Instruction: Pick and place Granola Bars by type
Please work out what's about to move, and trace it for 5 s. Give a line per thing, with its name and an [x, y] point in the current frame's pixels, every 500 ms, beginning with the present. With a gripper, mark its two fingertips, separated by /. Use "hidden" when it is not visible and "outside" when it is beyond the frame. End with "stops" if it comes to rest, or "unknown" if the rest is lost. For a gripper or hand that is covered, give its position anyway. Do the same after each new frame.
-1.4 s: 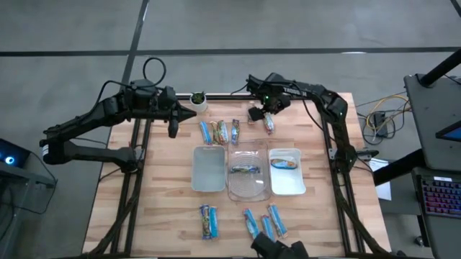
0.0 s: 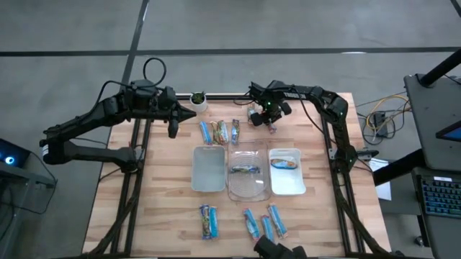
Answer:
silver and red granola bar: [269, 122] [270, 118] [270, 114] [266, 119] [252, 128] [230, 132] [210, 138] [208, 148] [208, 152] stops
robot's right gripper: [267, 125]/[270, 124] [267, 123]/[269, 122] [267, 114]/[268, 114] [270, 123]/[271, 123] [246, 134]/[247, 133] [226, 139]/[227, 138] [209, 142]/[209, 140] [206, 151]/[206, 149] [206, 154]/[206, 153] [208, 156]/[208, 155] [209, 157]/[209, 155]

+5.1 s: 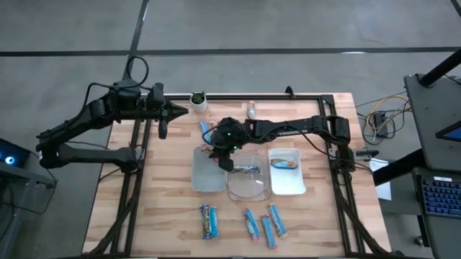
silver and red granola bar: [210, 154] [209, 161] [208, 168] stops
robot's right gripper: [209, 157]/[209, 155] [214, 160]/[214, 157] [213, 159]/[212, 155] [211, 146]/[211, 146] [220, 128]/[220, 128] [225, 123]/[225, 123] [245, 120]/[245, 120] [252, 121]/[252, 121] [251, 119]/[251, 119] stops

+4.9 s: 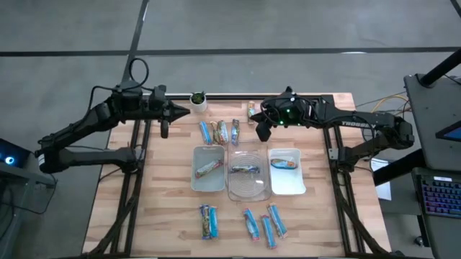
robot's left gripper: [190, 111]/[190, 111] [186, 111]/[186, 111] [186, 101]/[186, 101] [192, 98]/[193, 99] [199, 99]/[202, 109] [201, 109]/[198, 119] [204, 114]/[199, 122] [206, 117]/[202, 125] [200, 116]/[206, 122] [197, 121]/[206, 120] [195, 124]/[204, 123]
robot's right gripper: [251, 117]/[251, 117] [252, 109]/[252, 109] [251, 108]/[251, 108] [252, 108]/[252, 108] [252, 109]/[252, 109] [250, 113]/[250, 113] [251, 120]/[251, 120] stops

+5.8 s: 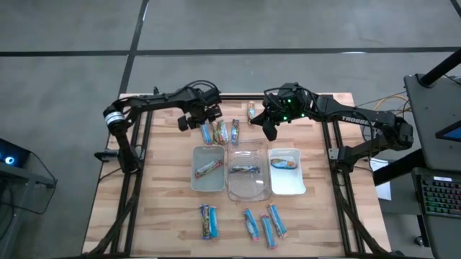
blue granola bar: [205, 132] [205, 132] [205, 132] [205, 132] [205, 132] [205, 132] [206, 132] [206, 132] [207, 131] [208, 126] [209, 121]
robot's left gripper: [200, 126]/[209, 123] [200, 129]/[209, 126] [201, 132]/[209, 129] [201, 131]/[209, 128] [201, 131]/[209, 128] [200, 133]/[208, 130] [201, 133]/[208, 131] [203, 133]/[207, 132] [204, 133]/[207, 132] [203, 129]/[207, 128] [208, 118]/[212, 118]

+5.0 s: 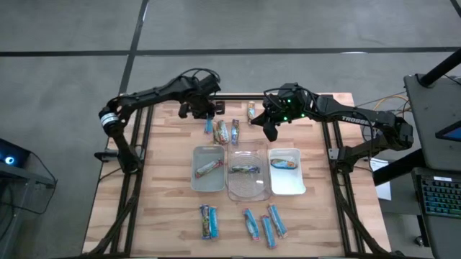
blue granola bar: [209, 121] [214, 139] [212, 151] [210, 153] [208, 155] [208, 156] [209, 159] stops
robot's left gripper: [209, 118]/[212, 118] [219, 135]/[221, 137] [214, 153]/[214, 156] [215, 153]/[215, 157] [209, 154]/[210, 158] [210, 155]/[210, 158] [209, 153]/[210, 159] [212, 156]/[212, 157] [220, 146]/[220, 146] [209, 176]/[209, 176] [195, 202]/[195, 202]

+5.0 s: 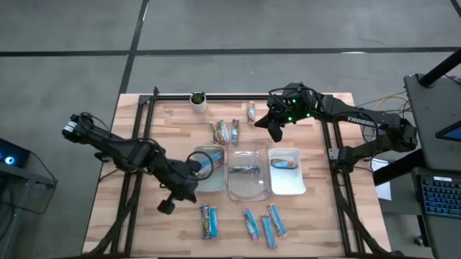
robot's left gripper: [195, 202]/[195, 202] [200, 210]/[200, 210] [208, 215]/[208, 215] [201, 210]/[199, 211] [206, 213]/[197, 220] [211, 218]/[200, 223] [211, 219]/[201, 223] [206, 219]/[197, 224] [207, 220]/[198, 224] [204, 218]/[195, 222] [203, 218]/[197, 221]

